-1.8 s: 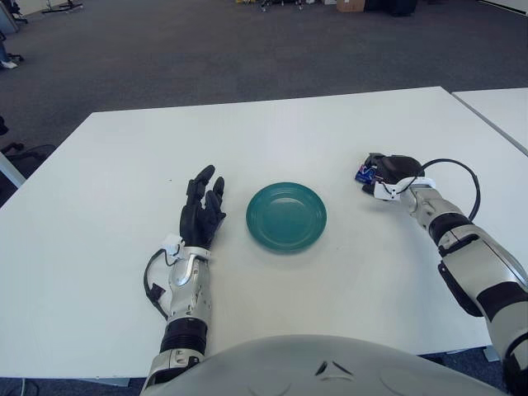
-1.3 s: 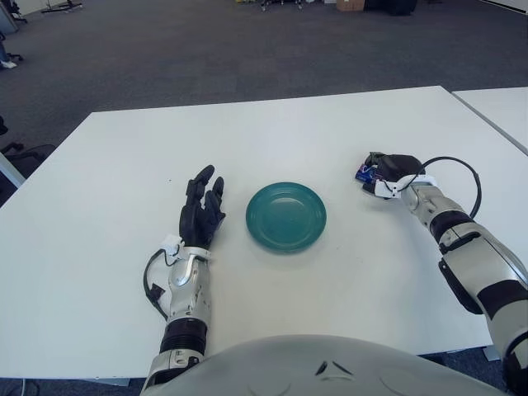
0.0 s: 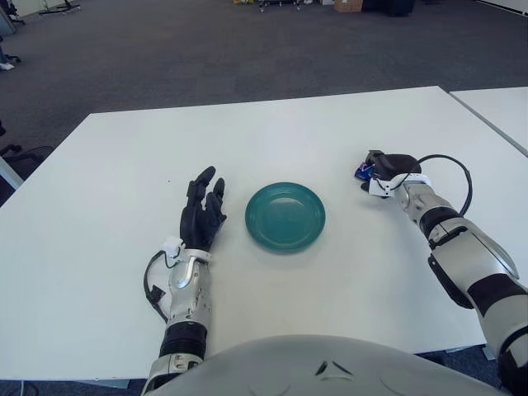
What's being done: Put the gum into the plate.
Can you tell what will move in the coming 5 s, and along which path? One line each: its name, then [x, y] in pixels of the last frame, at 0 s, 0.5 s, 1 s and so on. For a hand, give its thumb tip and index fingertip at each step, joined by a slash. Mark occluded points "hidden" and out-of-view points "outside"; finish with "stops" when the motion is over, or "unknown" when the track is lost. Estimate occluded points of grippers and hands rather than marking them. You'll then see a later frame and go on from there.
blue gum pack: [373, 174] [374, 173] [394, 157] [391, 133] [398, 128] [398, 129] [392, 130] [383, 131] [370, 130] [350, 131] [322, 145]
right robot hand: [362, 186]/[367, 163] [364, 186]/[368, 163] [370, 152]/[372, 127] [370, 130]/[369, 105] [373, 125]/[371, 102] [373, 127]/[370, 105] [369, 129]/[365, 108] [361, 130]/[356, 109] [348, 131]/[340, 109] [328, 135]/[317, 113] [303, 153]/[287, 131]

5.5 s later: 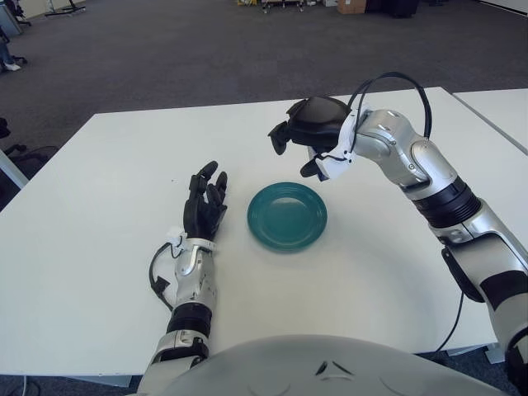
blue gum pack: [317, 159] [305, 179] [285, 221] stops
left robot hand: [224, 173]/[216, 163] [220, 173]/[218, 163] [218, 170]/[214, 158] [221, 167]/[210, 158] [222, 165]/[208, 158] [221, 165]/[211, 158] [218, 168]/[213, 160] [214, 174]/[210, 164] [213, 177]/[208, 167] [212, 180]/[207, 169] [212, 183]/[207, 172]
right robot hand: [302, 172]/[280, 153] [294, 195]/[266, 173] [293, 202]/[266, 180] [283, 198]/[254, 167] [287, 182]/[261, 147] [311, 148]/[294, 116] [324, 135]/[324, 120] [348, 149]/[348, 137] [354, 160]/[354, 146] [347, 166]/[350, 148] [340, 171]/[345, 151]

